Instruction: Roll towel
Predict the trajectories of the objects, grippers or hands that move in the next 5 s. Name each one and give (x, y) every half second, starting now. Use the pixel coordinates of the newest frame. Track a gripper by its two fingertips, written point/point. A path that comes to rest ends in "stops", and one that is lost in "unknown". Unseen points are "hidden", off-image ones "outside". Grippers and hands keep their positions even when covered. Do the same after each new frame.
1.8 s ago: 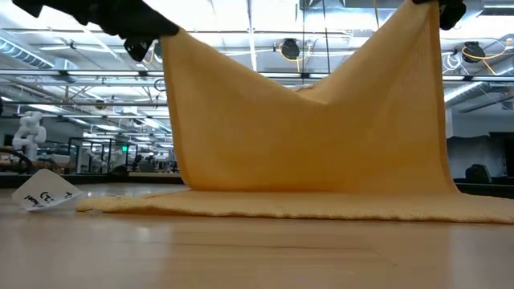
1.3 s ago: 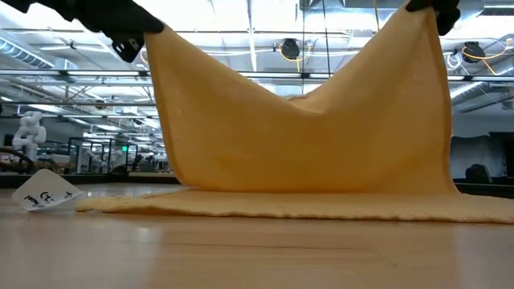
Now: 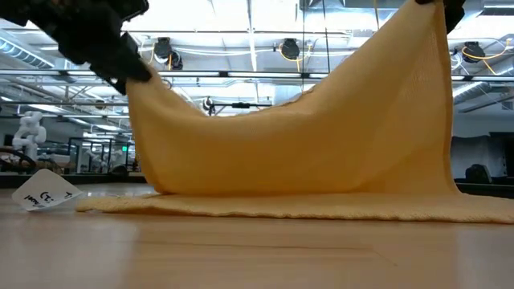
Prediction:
yellow towel: (311, 154) (307, 153) (307, 158) (309, 162) (312, 165) (314, 167) (315, 169) (315, 166) (316, 161) (317, 156) (316, 155)
robot's left gripper: (149, 78)/(148, 76) (130, 108)/(128, 107) (120, 113)/(118, 112) (107, 112)/(104, 110) (116, 123)/(87, 101) (152, 114)/(132, 100) (123, 124)/(106, 105) (131, 152)/(116, 142) (177, 126)/(177, 126) (188, 78)/(188, 78) (187, 53)/(187, 53)
robot's right gripper: (418, 2)/(418, 2) (418, 1)/(418, 1) (415, 5)/(415, 5) (412, 17)/(412, 17) (429, 15)/(429, 15) (432, 13)/(432, 13) (433, 17)/(433, 17) (427, 20)/(427, 20) (448, 52)/(448, 52) (499, 22)/(499, 22) outside

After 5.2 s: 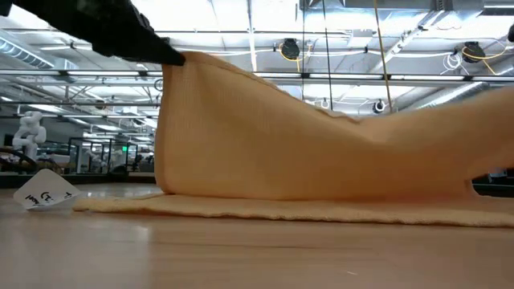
yellow towel: (311, 161) (316, 161) (329, 146) (330, 158) (324, 166) (320, 164) (316, 166) (310, 174) (300, 177) (290, 178) (289, 186)
robot's left gripper: (183, 61)/(183, 61) (186, 61)/(186, 61) (228, 29)/(228, 29) (232, 45)/(232, 45) (217, 73)/(217, 73) (213, 54)/(213, 53) (205, 68)/(204, 67) (205, 78)/(205, 78) (200, 80)/(199, 80) (183, 67)/(182, 67) (156, 67)/(150, 62)
robot's right gripper: outside outside (451, 38)/(451, 38) (481, 69)/(481, 69) outside outside outside outside outside outside outside

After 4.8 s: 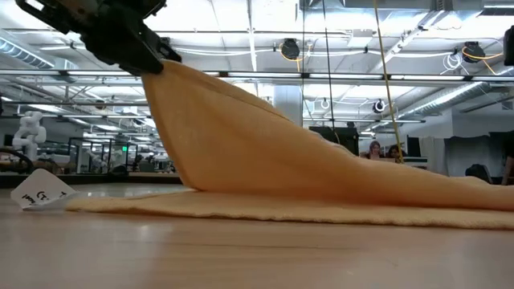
yellow towel: (284, 178) (296, 198) (296, 198) (296, 199) (295, 199) (295, 200) (296, 201) (296, 201) (297, 201) stops
robot's left gripper: (161, 70)/(160, 69) (158, 78)/(135, 61) (154, 128)/(136, 115) (120, 187)/(89, 186) (117, 179)/(81, 176) (121, 178)/(88, 176) (125, 178)/(95, 177) (128, 177)/(99, 176) (128, 177)/(99, 176) (126, 180)/(97, 180) (125, 181)/(95, 182)
robot's right gripper: outside outside outside outside (502, 192)/(507, 195) outside outside outside outside outside outside

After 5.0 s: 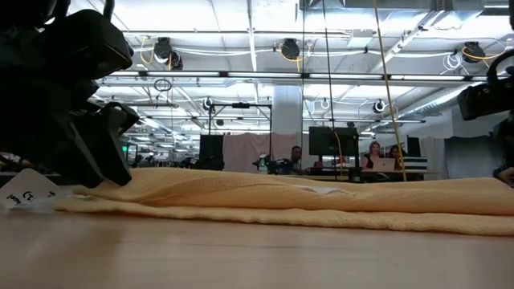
yellow towel: (300, 201) (301, 201) (301, 201) (303, 201) (306, 196) (302, 201) (300, 203) (300, 203) (299, 203) (298, 202) (287, 203)
robot's left gripper: (125, 181)/(95, 182) (125, 181)/(95, 182) (125, 182)/(95, 183) (128, 167)/(99, 164) (131, 133)/(102, 123) (130, 137)/(101, 128) (129, 146)/(103, 141) (95, 175)/(72, 174) (96, 175)/(85, 167) (113, 184)/(98, 173) (99, 159)/(98, 157)
robot's right gripper: outside outside outside outside outside outside outside outside (512, 196)/(502, 201) (472, 165)/(465, 172) (460, 146)/(453, 154)

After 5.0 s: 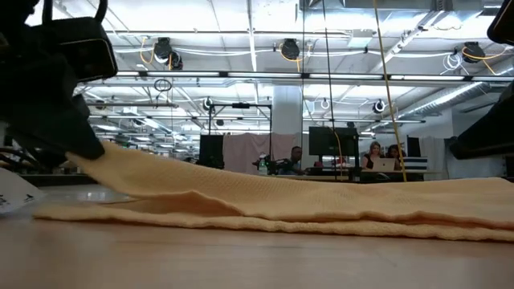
yellow towel: (286, 203) (271, 203) (271, 203) (271, 203) (263, 202) (260, 203) (264, 207) (269, 210) (271, 210) (271, 210) (263, 210)
robot's left gripper: (99, 155)/(98, 154) (90, 120)/(89, 117) (91, 120)/(90, 117) (101, 121)/(100, 118) (74, 100)/(72, 97) (42, 93)/(40, 89) outside (99, 142)/(80, 128) (211, 133)/(212, 133) (201, 184)/(201, 186) (195, 167)/(196, 166)
robot's right gripper: (460, 146)/(453, 154) (408, 149)/(407, 157) (264, 135)/(266, 138) (243, 152)/(243, 152) (224, 195)/(224, 195) (224, 195)/(224, 195) (224, 195)/(224, 195) (233, 176)/(233, 176) (244, 119)/(244, 119) (229, 200)/(229, 200) (227, 128)/(227, 128)

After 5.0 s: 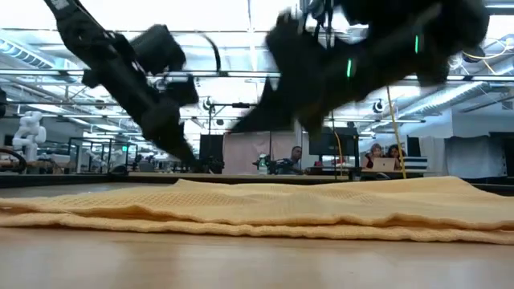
robot's left gripper: (195, 167)/(196, 166) (180, 168)/(174, 165) (166, 195)/(160, 194) (211, 139)/(211, 140) (194, 193)/(195, 196) (212, 153)/(214, 153) (209, 179)/(210, 180) (186, 193)/(187, 197) (204, 149)/(204, 150) (217, 84)/(215, 78) (228, 67)/(226, 55)
robot's right gripper: (227, 128)/(227, 128) (276, 161)/(277, 161) (273, 167)/(273, 167) (324, 152)/(324, 152) (371, 193)/(371, 193) (349, 154)/(349, 154) (331, 160)/(331, 160) (360, 188)/(360, 188) (349, 157)/(349, 157) (343, 125)/(343, 125) (330, 91)/(330, 91)

